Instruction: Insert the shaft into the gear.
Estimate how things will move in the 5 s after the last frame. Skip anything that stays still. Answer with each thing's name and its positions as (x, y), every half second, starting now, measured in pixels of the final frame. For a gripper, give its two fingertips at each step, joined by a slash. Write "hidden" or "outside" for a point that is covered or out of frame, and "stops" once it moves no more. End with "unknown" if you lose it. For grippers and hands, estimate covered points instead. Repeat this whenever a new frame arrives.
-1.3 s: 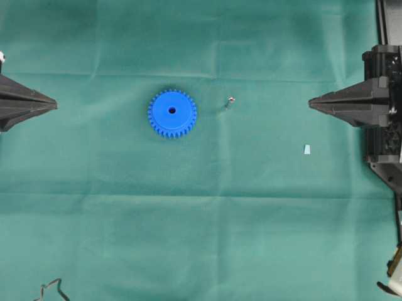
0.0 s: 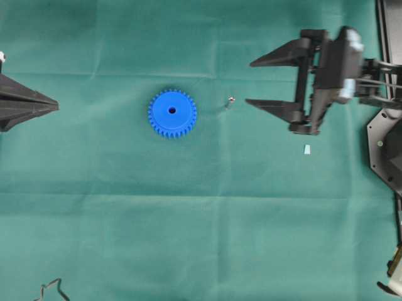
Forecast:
small metal shaft: (229, 103) (229, 102) (230, 102) (230, 102) (230, 98) (226, 90) (199, 93) (181, 100) (167, 106) (171, 108) (171, 108)
right gripper: (249, 65)/(245, 100) (243, 74)/(240, 100) (236, 83)/(234, 100) (229, 93)/(229, 100) (229, 90)/(229, 98) (227, 82)/(225, 90) (199, 86)/(198, 94) (180, 93)/(179, 102) (166, 101)/(165, 109) (169, 103)/(169, 112) (169, 104)/(169, 112)

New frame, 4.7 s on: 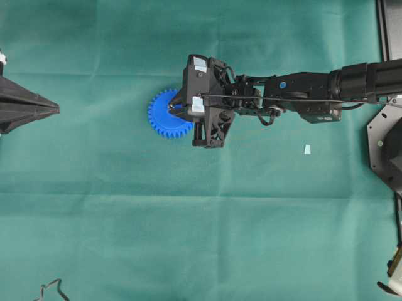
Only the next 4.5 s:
right gripper: (169, 103)/(169, 112) (169, 104)/(169, 112) (169, 99)/(168, 116) (168, 90)/(166, 123) (167, 74)/(165, 112) (208, 58)/(206, 101) (248, 57)/(245, 101) (257, 63)/(253, 106) (263, 68)/(260, 109) (263, 68)/(259, 109)

